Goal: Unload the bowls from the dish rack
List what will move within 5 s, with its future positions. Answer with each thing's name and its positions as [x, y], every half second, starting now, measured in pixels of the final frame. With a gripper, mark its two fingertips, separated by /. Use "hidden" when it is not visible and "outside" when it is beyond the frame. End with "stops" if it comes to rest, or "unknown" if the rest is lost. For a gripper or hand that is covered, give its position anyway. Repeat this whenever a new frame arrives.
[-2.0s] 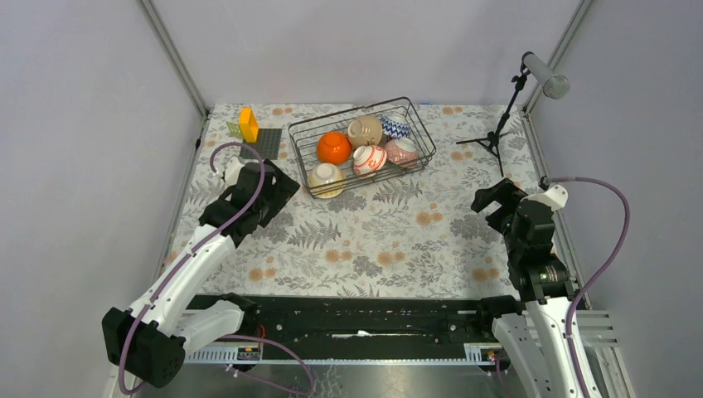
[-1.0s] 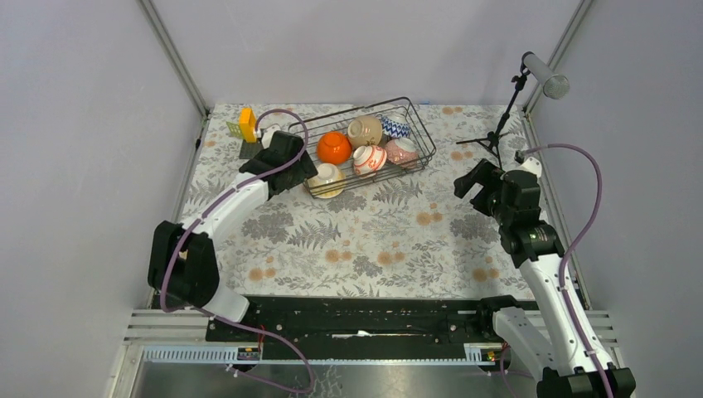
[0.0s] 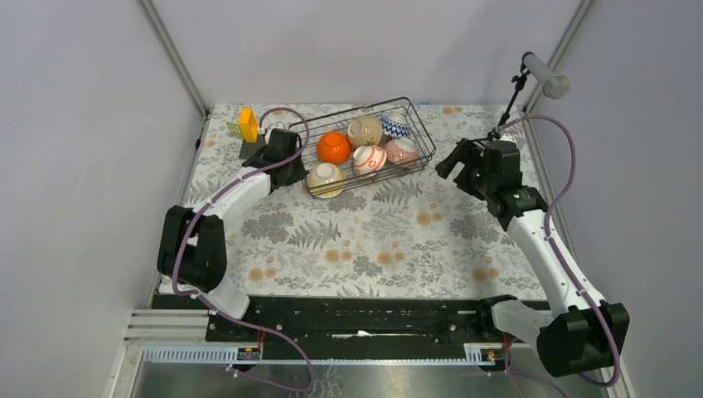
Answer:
robot's left gripper: [301, 175]/[301, 175] [303, 176]/[303, 176] [300, 185]/[304, 184] [294, 186]/[316, 179] [286, 178]/[312, 170] stops
robot's right gripper: [437, 166]/[462, 180] [418, 161]/[442, 172] [386, 152]/[411, 161] [374, 152]/[399, 163] [366, 149]/[393, 160] [363, 157]/[391, 166] [363, 160]/[391, 168] [364, 160]/[386, 167] stops

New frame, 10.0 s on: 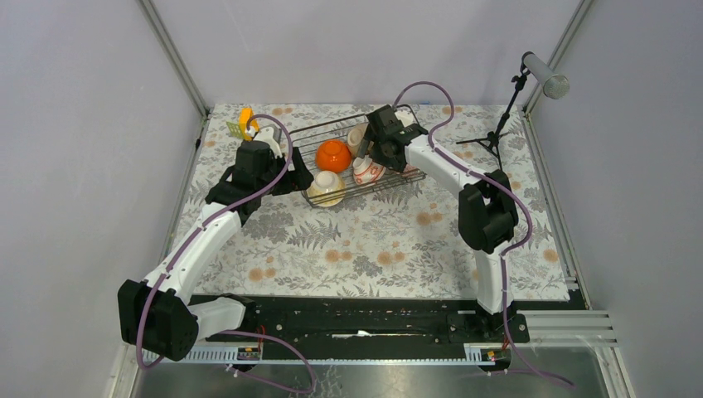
white bowl with red pattern: [369, 169] [369, 169] [369, 169] [365, 165] [360, 156] [355, 144] [347, 129] [342, 126] [341, 125] [341, 126] [339, 137]
robot's left gripper: [286, 181]/[312, 177] [286, 181]/[312, 177] [286, 181]/[312, 177] [286, 181]/[312, 177] [297, 173]/[320, 168] [308, 151]/[317, 136] [321, 138]/[319, 122] [331, 131]/[324, 119] [331, 124]/[330, 123] [333, 121]/[333, 121] [338, 127]/[338, 127]
robot's right gripper: [364, 157]/[390, 167] [362, 159]/[388, 169] [365, 160]/[386, 169] [354, 157]/[375, 164] [348, 141]/[368, 150] [362, 132]/[375, 145] [357, 115]/[362, 128] [354, 114]/[356, 128] [354, 113]/[354, 129] [355, 115]/[353, 135] [358, 126]/[364, 142]

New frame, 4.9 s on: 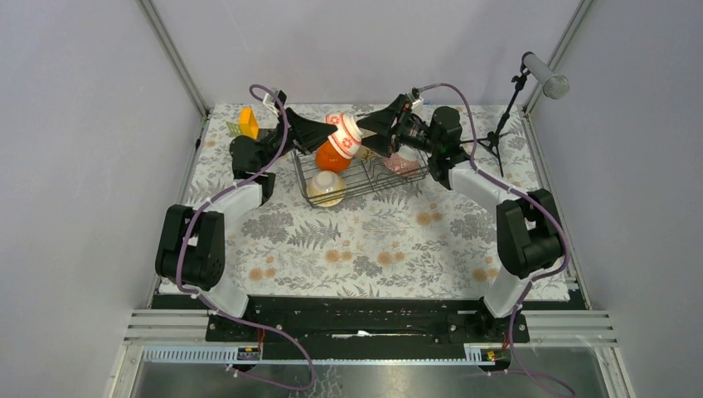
white bowl with red pattern: [343, 134] [324, 148] [285, 162] [245, 177] [232, 182] [233, 178] [231, 177] hidden hidden hidden hidden
robot's left gripper: [337, 126]/[337, 126] [324, 140]/[324, 139] [271, 159]/[272, 159] [255, 166]/[255, 165] [241, 173]/[241, 172] [240, 177]/[250, 167] [253, 166]/[266, 153] [291, 180]/[306, 167] [291, 188]/[306, 177] stops
robot's right gripper: [357, 123]/[360, 140] [367, 136]/[383, 149] [367, 146]/[391, 154] [367, 153]/[393, 156] [368, 155]/[394, 155] [367, 155]/[393, 155] [358, 151]/[385, 153] [337, 154]/[363, 156] [331, 174]/[358, 171] [328, 179]/[355, 174] [330, 182]/[355, 183]

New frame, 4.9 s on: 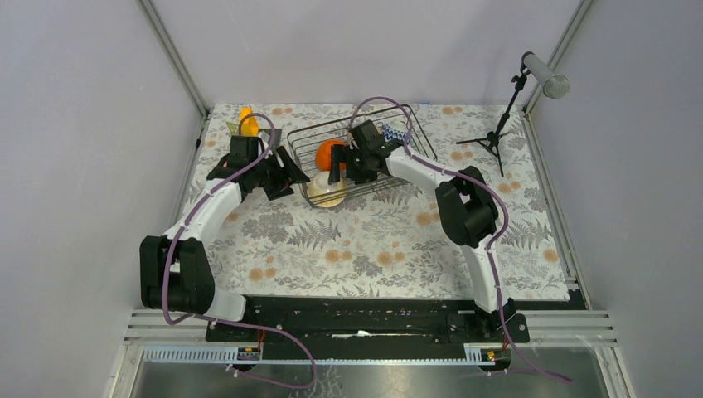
yellow checked bowl: [325, 189] [324, 189] [323, 188] [322, 184] [325, 182] [329, 176] [330, 167] [329, 156] [327, 145] stops
robot's left gripper: [294, 190]/[309, 179] [294, 191]/[309, 180] [293, 194]/[308, 184] [291, 196]/[307, 185] [291, 195]/[307, 184] [291, 193]/[307, 182] [291, 187]/[307, 176] [286, 172]/[302, 157] [300, 155]/[300, 139] [301, 146]/[296, 133] [300, 159]/[301, 143]
robot's right gripper: [330, 182]/[355, 182] [325, 181]/[349, 185] [322, 182]/[344, 188] [323, 174]/[339, 180] [326, 173]/[342, 179] [331, 170]/[348, 175] [330, 157]/[348, 161] [334, 139]/[351, 146] [334, 134]/[348, 143] [333, 130]/[344, 140] [335, 135]/[348, 144]

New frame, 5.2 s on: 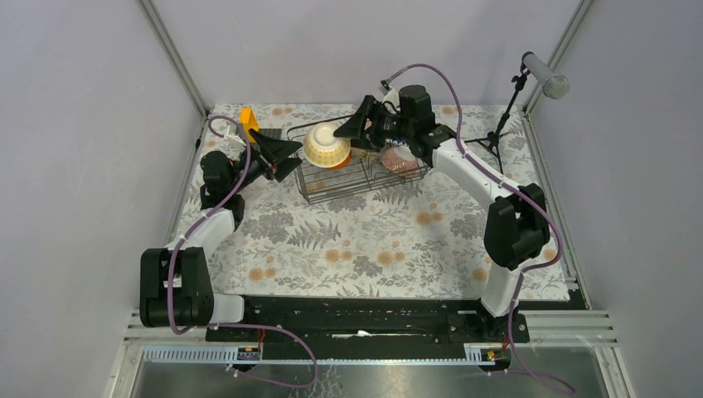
yellow checked bowl: [326, 145] [319, 144] [315, 142] [312, 136] [314, 132] [313, 133] [307, 145] [277, 167] [237, 177] [232, 174] [231, 174]
robot's left gripper: [301, 158]/[302, 143] [314, 148]/[312, 142] [313, 143]/[307, 137] [312, 135]/[304, 129] [307, 130]/[301, 125] [305, 124]/[305, 124] [310, 135]/[310, 135] [286, 166]/[286, 166] [251, 171]/[251, 171] [249, 168]/[249, 168] [245, 169]/[245, 169]
robot's right gripper: [335, 134]/[346, 143] [329, 135]/[339, 145] [328, 130]/[334, 142] [327, 124]/[330, 138] [332, 121]/[332, 136] [332, 122]/[332, 141] [335, 132]/[342, 150] [338, 137]/[353, 150] [339, 137]/[358, 148] [341, 141]/[362, 150] [341, 141]/[364, 147]

